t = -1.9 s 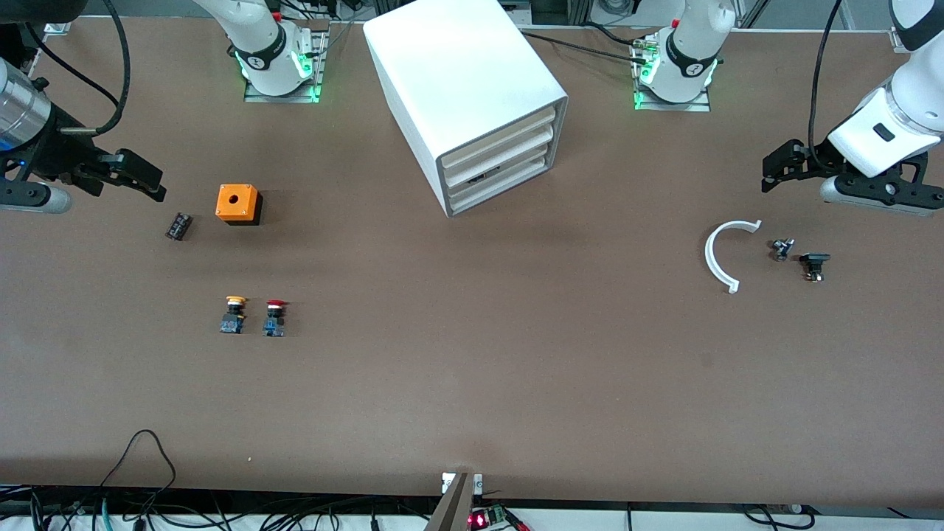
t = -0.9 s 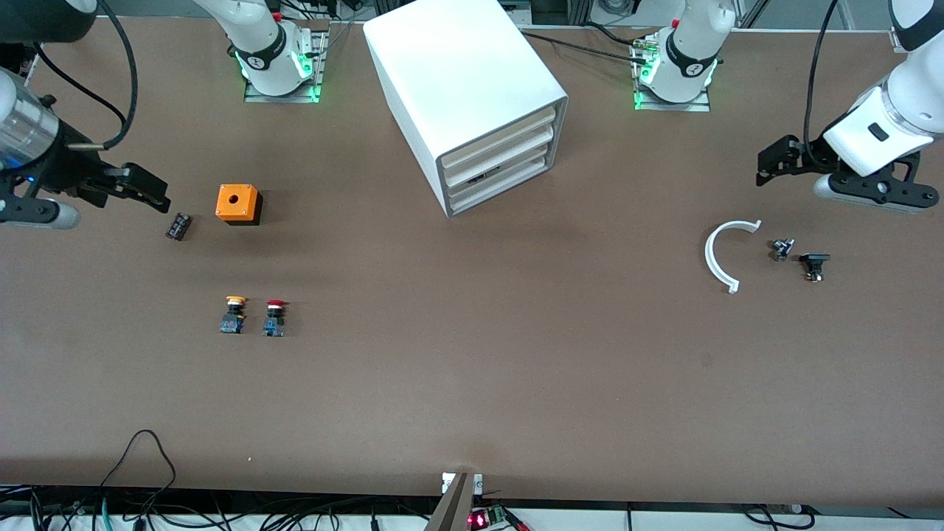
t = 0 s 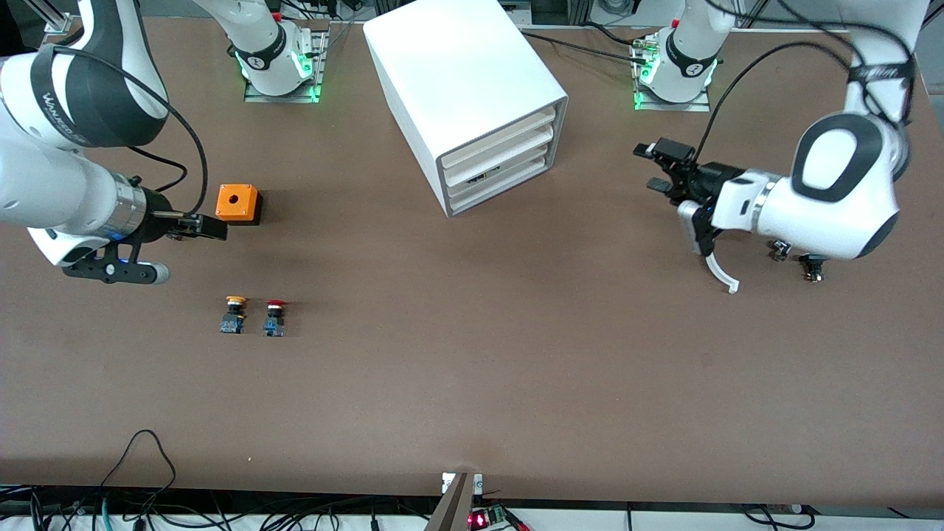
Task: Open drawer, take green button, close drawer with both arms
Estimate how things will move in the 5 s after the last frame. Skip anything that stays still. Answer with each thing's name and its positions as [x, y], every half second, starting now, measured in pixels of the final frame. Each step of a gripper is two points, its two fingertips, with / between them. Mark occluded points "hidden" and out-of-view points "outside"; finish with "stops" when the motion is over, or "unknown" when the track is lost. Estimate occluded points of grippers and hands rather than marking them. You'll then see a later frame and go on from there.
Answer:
white drawer: [481, 155] [481, 155] [481, 155] [481, 155] [481, 155] [481, 155] [483, 157] [487, 162] [497, 174] [508, 188] [513, 193]
green button: [485, 177] [485, 177] [485, 177] [485, 177] [485, 177] [485, 177] [488, 179] [493, 185] [502, 198] [513, 213] [518, 220]
robot's left gripper: [635, 149]/[647, 180] [577, 167]/[583, 195] [554, 155]/[556, 183] [534, 158]/[537, 180] [512, 156]/[513, 177] [510, 163]/[510, 169] [510, 164]/[510, 168] [516, 172]/[516, 177] [543, 207]/[544, 212] [547, 218]/[549, 226] [559, 207]/[562, 235]
robot's right gripper: [173, 229]/[223, 235] [226, 237]/[272, 249] [270, 242]/[312, 264] [309, 250]/[347, 280] [338, 257]/[369, 294] [364, 259]/[389, 299] [400, 251]/[421, 293] [440, 245]/[457, 287] [467, 233]/[485, 273] [489, 227]/[508, 263] [498, 223]/[516, 258]

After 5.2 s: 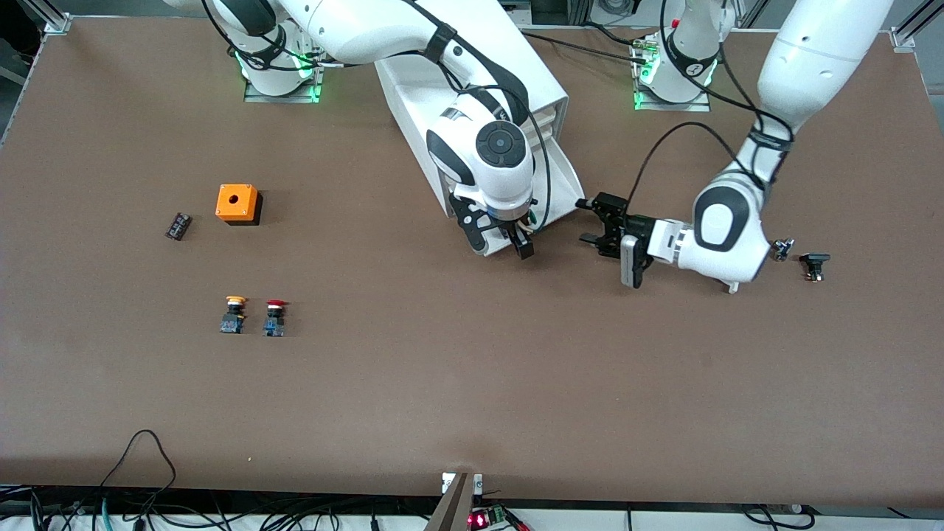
white drawer: [513, 193] [513, 193] [513, 193] [513, 193] [513, 193] [513, 193] [513, 193] [513, 193] [500, 179] [483, 158] [481, 155]
green button: [518, 220] [518, 224] [518, 226] [484, 239] [449, 253] [396, 271] [332, 292] [304, 313] [311, 319] stops
robot's left gripper: [574, 204]/[577, 234] [617, 193]/[635, 222] [644, 191]/[686, 213] [683, 213]/[733, 233] [691, 239]/[744, 257] [627, 262]/[676, 262] [558, 271]/[598, 264] [527, 252]/[564, 241] [506, 230]/[542, 218] [484, 200]/[520, 191] [477, 191]/[513, 182]
robot's right gripper: [502, 217]/[520, 252] [501, 216]/[517, 246] [504, 224]/[512, 238] [499, 226]/[508, 241] [447, 254]/[461, 267] [373, 282]/[391, 290] [319, 308]/[338, 311] [294, 328]/[311, 329] [303, 333]/[320, 333] [306, 333]/[323, 333] [293, 335]/[326, 335]

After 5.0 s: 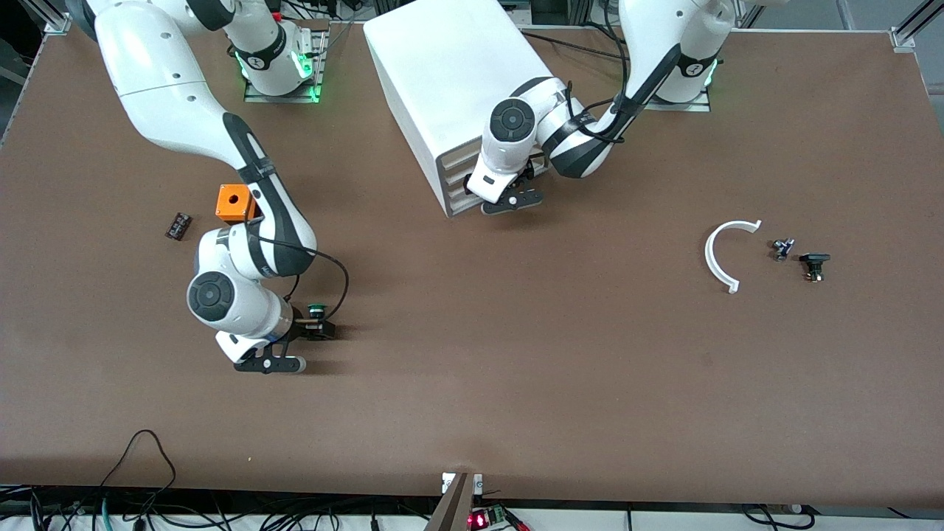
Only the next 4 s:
robot's left gripper: [478, 191]/[514, 182] [498, 201]/[538, 194] [573, 214]/[622, 217] [673, 213]/[727, 229] [733, 190]/[791, 202] [746, 178]/[805, 187] [737, 172]/[797, 182] [735, 171]/[794, 181] [724, 167]/[783, 179]
robot's right gripper: [290, 335]/[325, 335] [230, 319]/[273, 323] [198, 273]/[243, 279] [142, 214]/[196, 219] [93, 201]/[153, 208] [76, 188]/[137, 198] [92, 157]/[151, 168] [82, 160]/[144, 166] [80, 161]/[143, 166]

